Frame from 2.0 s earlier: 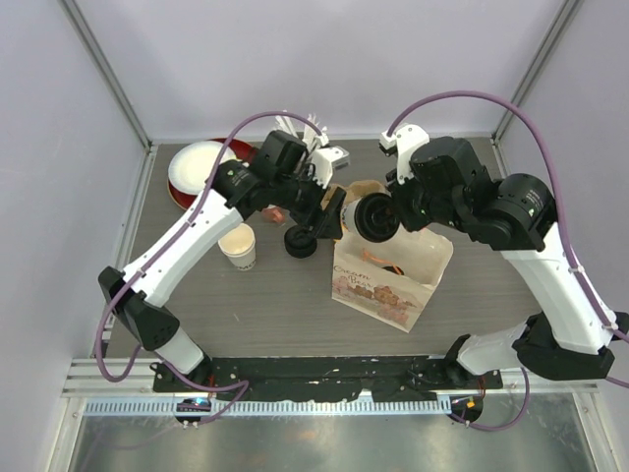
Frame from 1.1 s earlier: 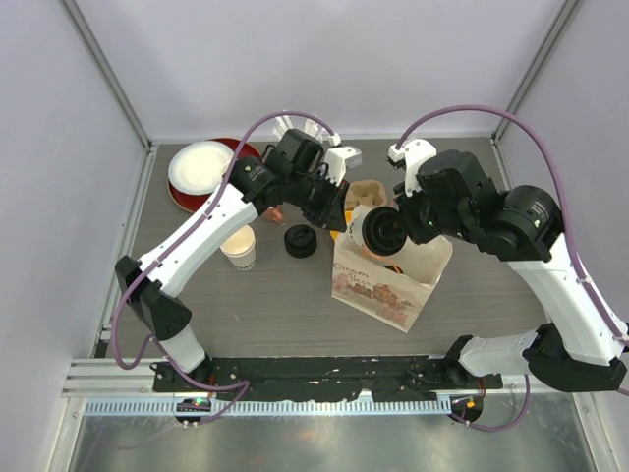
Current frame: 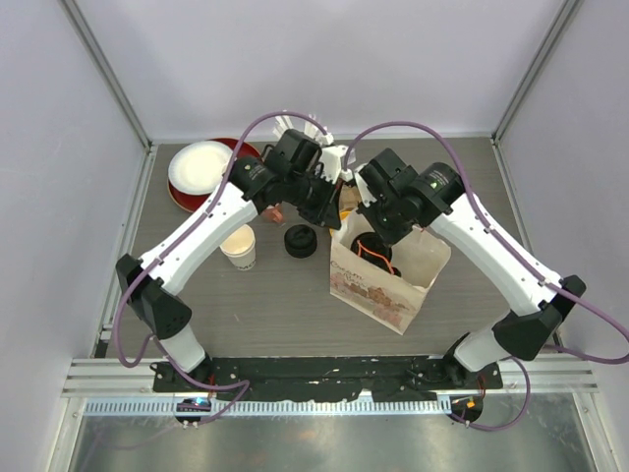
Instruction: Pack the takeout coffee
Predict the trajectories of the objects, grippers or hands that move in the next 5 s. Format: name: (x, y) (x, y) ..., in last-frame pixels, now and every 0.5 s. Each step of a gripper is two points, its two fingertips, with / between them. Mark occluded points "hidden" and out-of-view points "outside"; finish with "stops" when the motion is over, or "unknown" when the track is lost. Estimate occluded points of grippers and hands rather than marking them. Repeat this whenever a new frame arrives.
robot's left gripper: (342, 227)/(342, 227) (337, 231)/(337, 231) (333, 223)/(334, 224) (325, 201)/(343, 217) (292, 188)/(316, 203) (293, 188)/(317, 204) (294, 188)/(318, 204) (294, 187)/(318, 204) (284, 149)/(301, 156) (288, 139)/(301, 146) (297, 141)/(297, 141)
robot's right gripper: (383, 242)/(385, 241) (381, 247)/(382, 246) (379, 248)/(381, 247) (377, 250)/(379, 248) (374, 251)/(376, 249) (374, 256)/(376, 255) (366, 259)/(378, 249) (365, 238)/(381, 225) (377, 209)/(395, 194) stops

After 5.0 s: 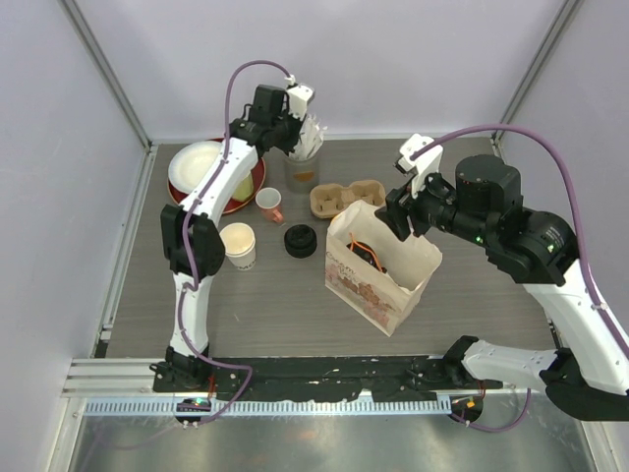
white wrapped straw: (305, 144) (299, 139) (286, 132) (275, 141) hidden hidden (327, 153) (350, 177) (363, 217) (376, 257) (377, 261)
robot's left gripper: (296, 140)/(297, 141) (292, 139)/(292, 139) (275, 111)/(275, 111) (260, 132)/(260, 132) (266, 151)/(266, 151) (270, 152)/(270, 152) (247, 134)/(279, 155) (249, 141)/(281, 159) (258, 145)/(289, 161) (286, 137)/(305, 144) (302, 135)/(311, 139)
robot's right gripper: (375, 212)/(393, 193) (373, 213)/(390, 194) (369, 206)/(386, 187) (282, 179)/(300, 150) (263, 173)/(278, 148) (268, 164)/(268, 164) (300, 148)/(301, 148) (371, 192)/(372, 191) (380, 230)/(395, 223) (369, 209)/(387, 200) (375, 205)/(393, 194)

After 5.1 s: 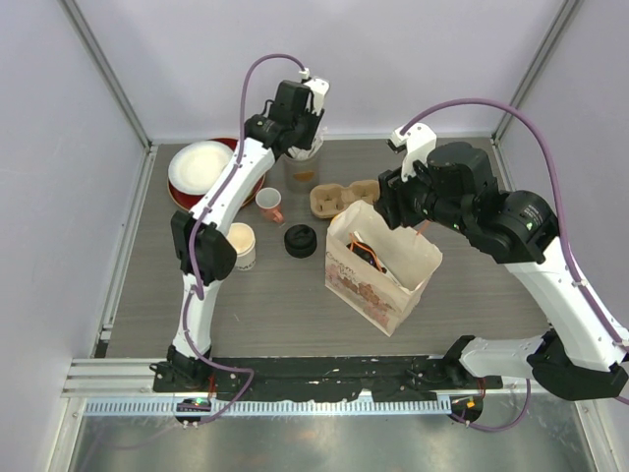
white wrapped straw: (309, 143) (309, 143) (309, 143) (309, 143) (303, 128) (297, 123) (306, 147) (312, 152) (345, 180) (379, 234) (383, 257)
robot's left gripper: (302, 134)/(310, 138) (306, 137)/(311, 139) (309, 143)/(309, 144) (309, 139)/(309, 139) (297, 103)/(297, 103) (284, 102)/(284, 102) (277, 138)/(277, 138) (290, 147)/(291, 148) (255, 126)/(290, 150) (259, 142)/(293, 164) (250, 156)/(285, 176)
robot's right gripper: (375, 205)/(393, 195) (375, 207)/(393, 196) (374, 209)/(392, 198) (374, 211)/(392, 200) (373, 212)/(390, 201) (362, 201)/(388, 181) (301, 176)/(323, 139) (302, 157)/(302, 157) (359, 150)/(359, 150) (369, 234)/(380, 227) (360, 220)/(393, 200)

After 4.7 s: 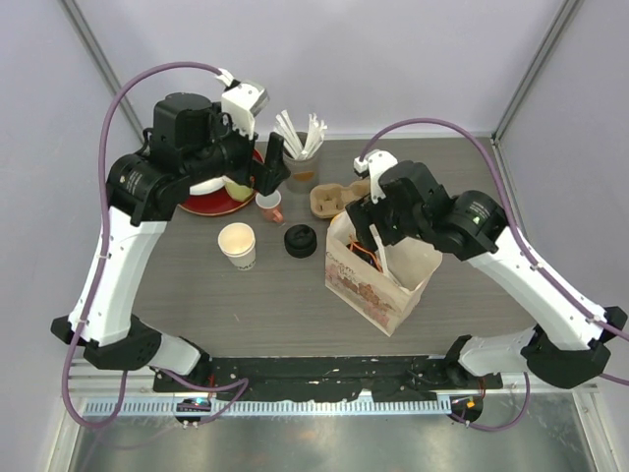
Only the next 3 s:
robot's left gripper: (255, 150)/(289, 171) (236, 164)/(272, 183) (186, 191)/(226, 203) (177, 226)/(215, 232) (185, 230)/(221, 233) (195, 238)/(228, 240) (204, 232)/(236, 238)
robot's right gripper: (359, 235)/(389, 216) (357, 169)/(395, 151) (459, 82)/(501, 84) (482, 174)/(515, 186) (463, 217)/(491, 230) (456, 230)/(484, 241) (456, 225)/(484, 235)

